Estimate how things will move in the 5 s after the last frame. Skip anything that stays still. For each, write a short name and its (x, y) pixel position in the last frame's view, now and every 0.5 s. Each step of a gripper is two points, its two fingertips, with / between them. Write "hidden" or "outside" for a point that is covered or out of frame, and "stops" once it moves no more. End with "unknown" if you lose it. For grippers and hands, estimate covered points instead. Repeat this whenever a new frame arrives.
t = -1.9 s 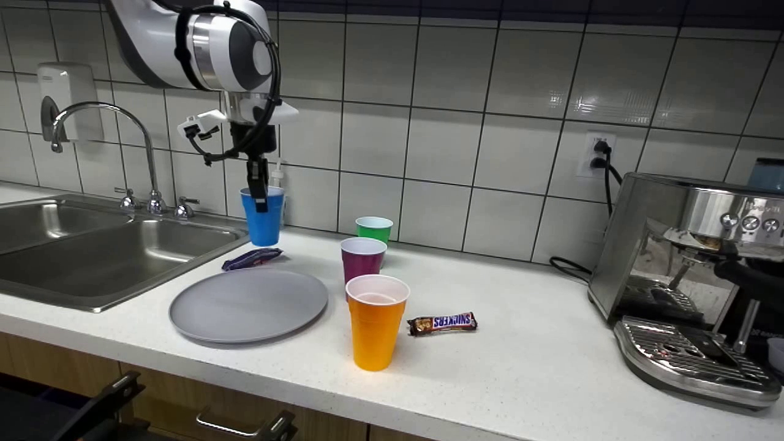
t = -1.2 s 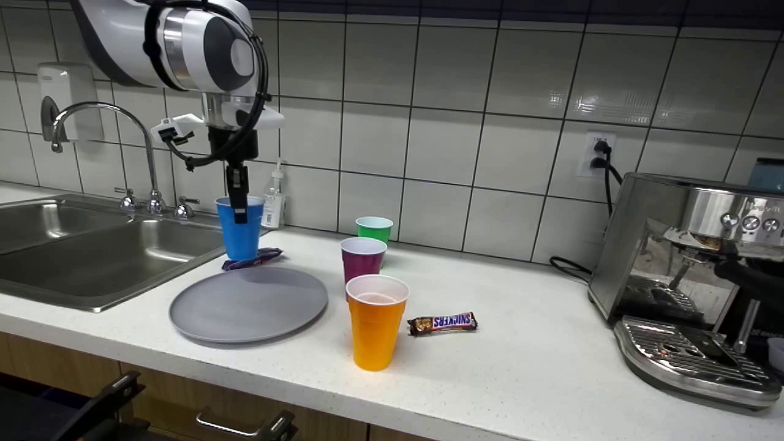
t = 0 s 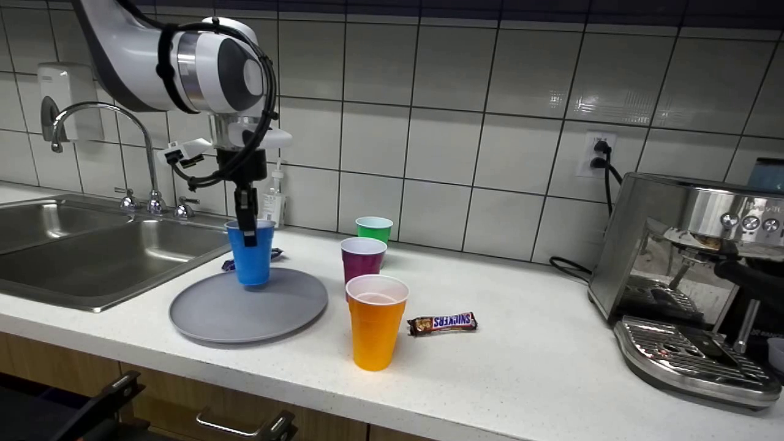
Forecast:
blue plastic cup: (251, 252) (255, 252) (255, 251) (229, 248) (220, 255) (217, 261) stops
gripper: (251, 246)/(251, 245) (254, 245)/(254, 244) (253, 243)/(253, 242) (228, 239)/(228, 238) (220, 247)/(220, 247) (217, 253)/(217, 253) (217, 256)/(218, 247) (219, 245)/(217, 230) (239, 227)/(237, 211) (286, 217)/(285, 201) (313, 238)/(315, 222)

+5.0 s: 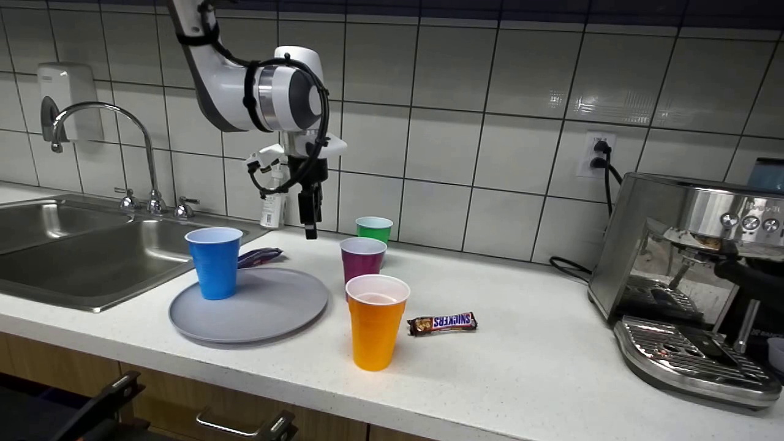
green plastic cup: (374, 241) (374, 241) (374, 241) (374, 241) (374, 241) (374, 241) (373, 241) (373, 241) (372, 241) (368, 240) (349, 230)
gripper: (313, 238)/(315, 222) (319, 235)/(325, 219) (330, 224)/(340, 208) (345, 222)/(357, 205) (349, 230)/(365, 214) (347, 239)/(366, 224) (347, 243)/(367, 227) (349, 248)/(368, 234) (356, 246)/(363, 241) (359, 242)/(360, 241) (340, 230)/(341, 229)

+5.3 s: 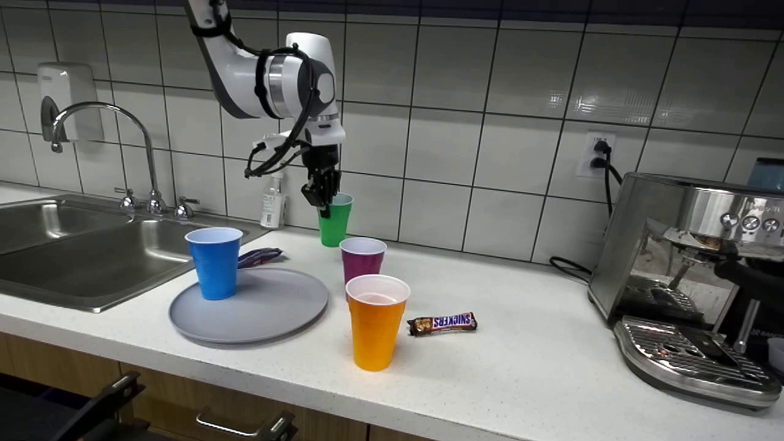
green plastic cup: (333, 221) (315, 203) (303, 206) (290, 237) (286, 249) (285, 252) (283, 252) (279, 251) stops
gripper: (327, 219)/(327, 218) (309, 199)/(309, 199) (298, 199)/(299, 198) (285, 235)/(285, 235) (282, 241)/(283, 241) (283, 249)/(283, 249) (276, 246)/(276, 245) (274, 247)/(275, 243) (272, 246)/(277, 232) (274, 235)/(278, 217) (283, 223)/(288, 206)

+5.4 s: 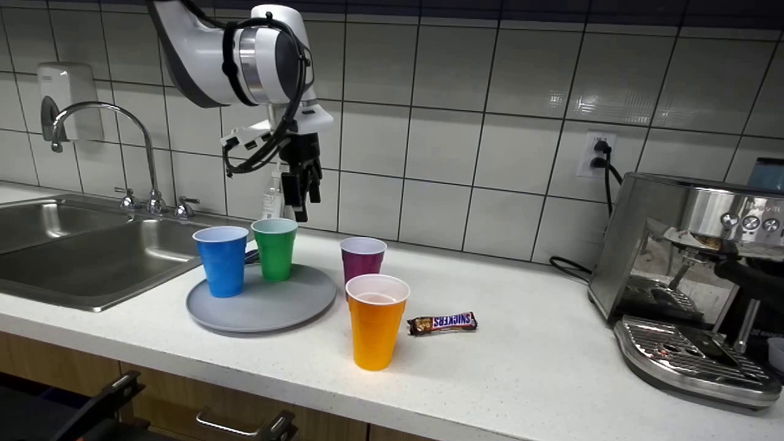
gripper: (303, 221)/(313, 204) (311, 217)/(330, 198) (306, 214)/(331, 195) (299, 221)/(323, 201) (299, 223)/(324, 204) (305, 224)/(334, 207) (313, 217)/(346, 202) (322, 219)/(355, 204) (320, 220)/(353, 203) (319, 223)/(352, 207) (318, 237)/(352, 222)

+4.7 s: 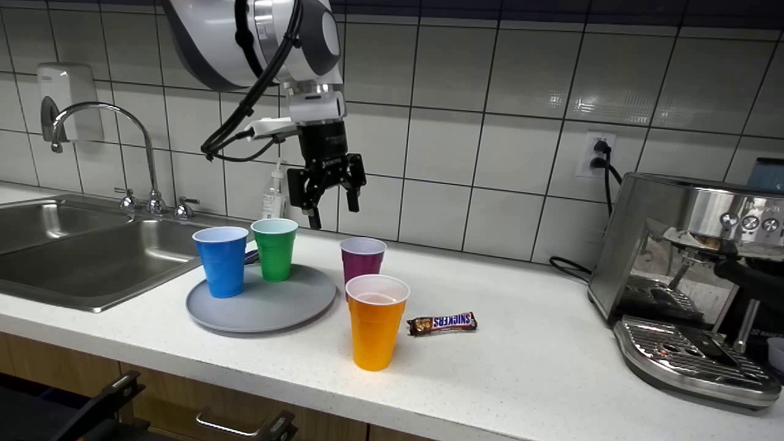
purple plastic cup: (363, 268) (363, 268) (363, 268) (363, 268) (363, 268) (363, 268) (363, 268) (364, 268) (370, 265) (371, 250) (361, 225)
gripper: (319, 228)/(352, 212) (319, 240)/(353, 225) (325, 249)/(359, 233) (327, 254)/(360, 239) (324, 258)/(355, 244) (328, 265)/(357, 251) (332, 269)/(358, 256) (344, 268)/(353, 264) (357, 262)/(358, 262) (363, 245)/(365, 244) (352, 217)/(353, 216)

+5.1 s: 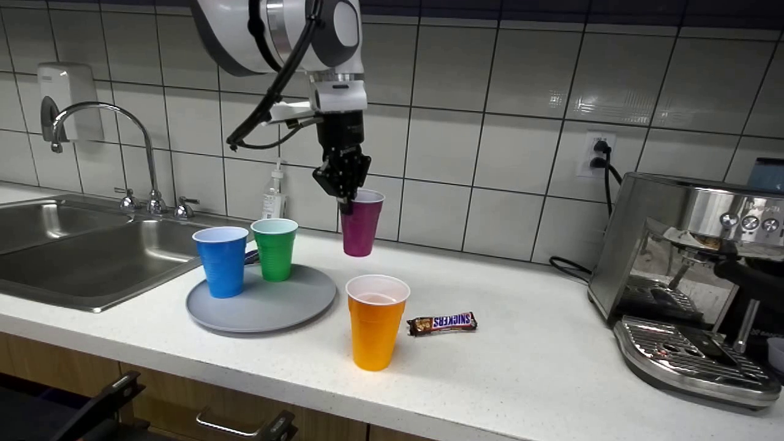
purple plastic cup: (360, 222) (336, 223) (326, 230) (319, 243) (316, 252) (314, 259) (311, 263) stops
gripper: (348, 215)/(350, 214) (323, 214)/(325, 213) (313, 223)/(315, 222) (307, 235)/(308, 234) (305, 243)/(306, 242) (302, 251)/(304, 250) (299, 253)/(300, 252) (300, 255)/(301, 254) (293, 259)/(305, 249) (287, 251)/(310, 232) (290, 230)/(313, 210)

